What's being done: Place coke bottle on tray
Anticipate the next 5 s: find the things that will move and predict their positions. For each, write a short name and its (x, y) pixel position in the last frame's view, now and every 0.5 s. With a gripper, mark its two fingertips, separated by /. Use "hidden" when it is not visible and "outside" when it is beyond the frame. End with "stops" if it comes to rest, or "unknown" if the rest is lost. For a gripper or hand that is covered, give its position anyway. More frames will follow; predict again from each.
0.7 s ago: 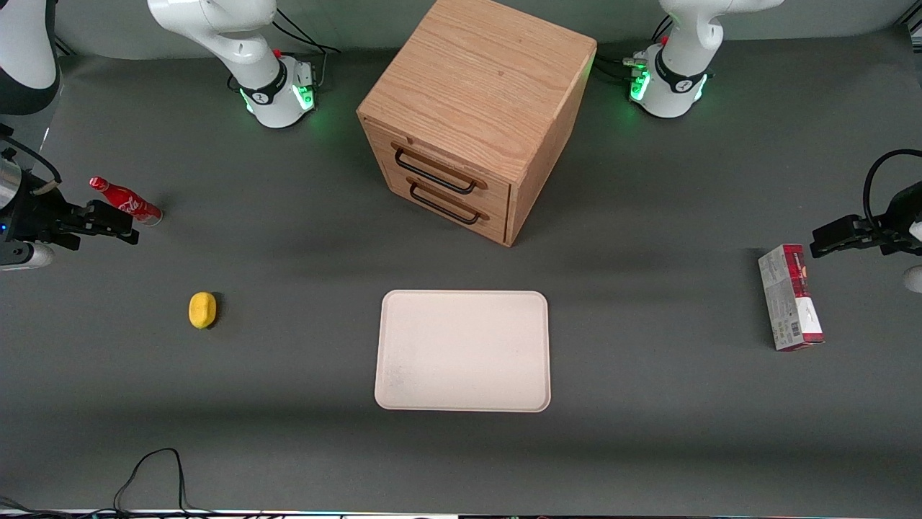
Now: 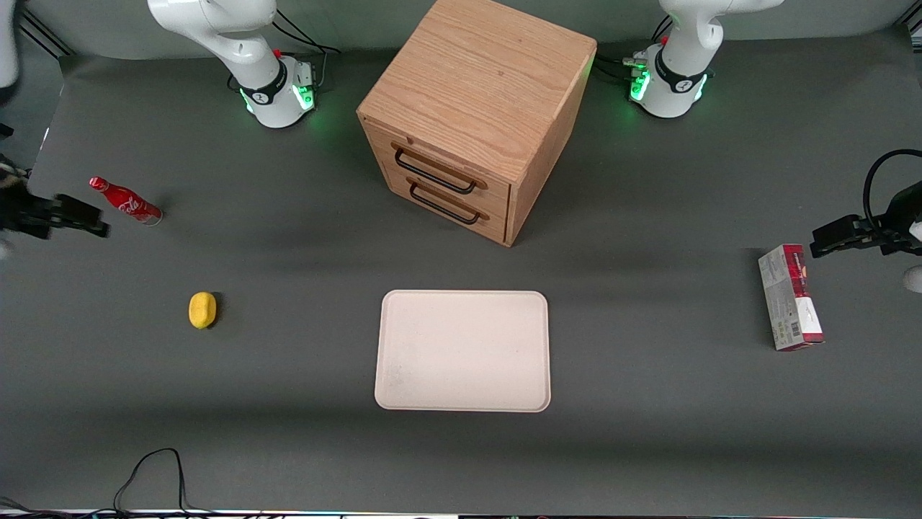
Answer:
red coke bottle: (127, 202) (127, 202) (127, 202) (127, 202) (127, 202) (127, 202) (127, 202) (124, 202) (108, 202) (92, 202) (98, 221)
gripper: (54, 234)/(107, 233) outside outside/(8, 120) outside/(43, 150) (57, 178)/(95, 178) (87, 186)/(123, 185) (92, 194)/(129, 191) (91, 190)/(126, 188) (105, 192)/(118, 191) (70, 193)/(85, 191) outside

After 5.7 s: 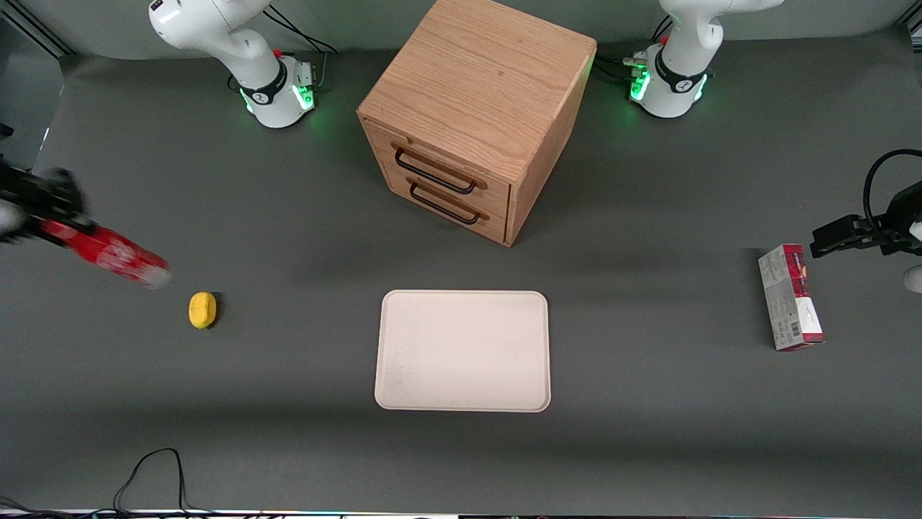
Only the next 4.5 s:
red coke bottle: (109, 252) (246, 281) (365, 313) (386, 359) (389, 366) stops
gripper: (70, 240)/(93, 230) (293, 274)/(314, 267) (344, 308)/(364, 301) (372, 358)/(389, 352) (375, 361)/(392, 355) (363, 365)/(402, 352) (328, 334)/(379, 317) (206, 276)/(263, 265) (108, 242)/(165, 234) (85, 232)/(139, 227)

